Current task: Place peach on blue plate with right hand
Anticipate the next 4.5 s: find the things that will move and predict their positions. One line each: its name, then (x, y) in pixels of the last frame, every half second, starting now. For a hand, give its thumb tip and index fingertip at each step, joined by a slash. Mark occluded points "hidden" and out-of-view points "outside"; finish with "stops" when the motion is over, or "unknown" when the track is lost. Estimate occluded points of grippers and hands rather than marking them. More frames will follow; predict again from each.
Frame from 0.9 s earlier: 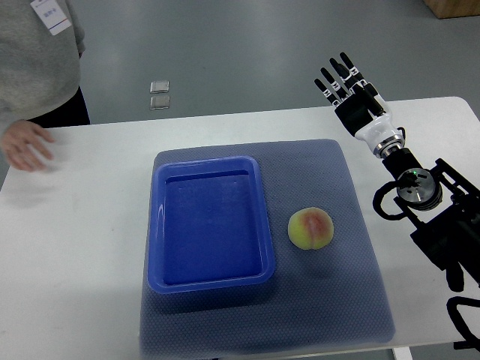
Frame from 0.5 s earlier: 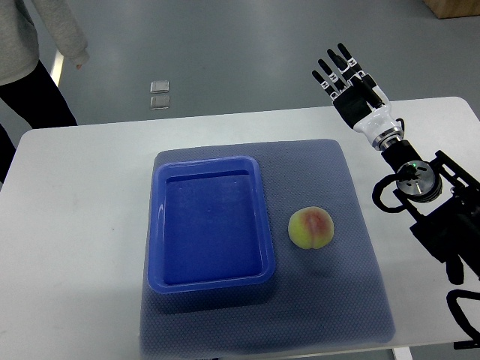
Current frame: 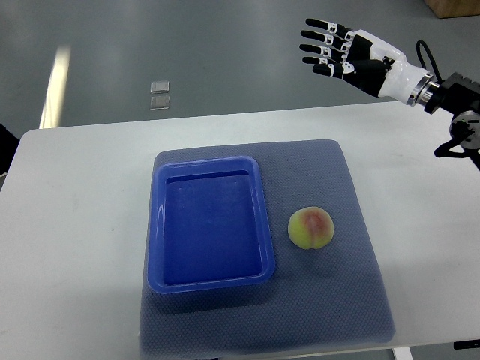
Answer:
yellow-red peach: (311, 228) (311, 228) (311, 228) (311, 228) (312, 212) (316, 170) (328, 116) (268, 132) (200, 202) (204, 214)
black and white robot hand (right): (314, 69)/(303, 59) (346, 141)/(304, 95) (340, 181)/(299, 137) (333, 221)/(293, 178) (329, 229)/(292, 188) (329, 189)/(295, 151) (338, 138)/(305, 101) (280, 152)/(247, 115) (210, 218)/(185, 182) (215, 230)/(187, 198)

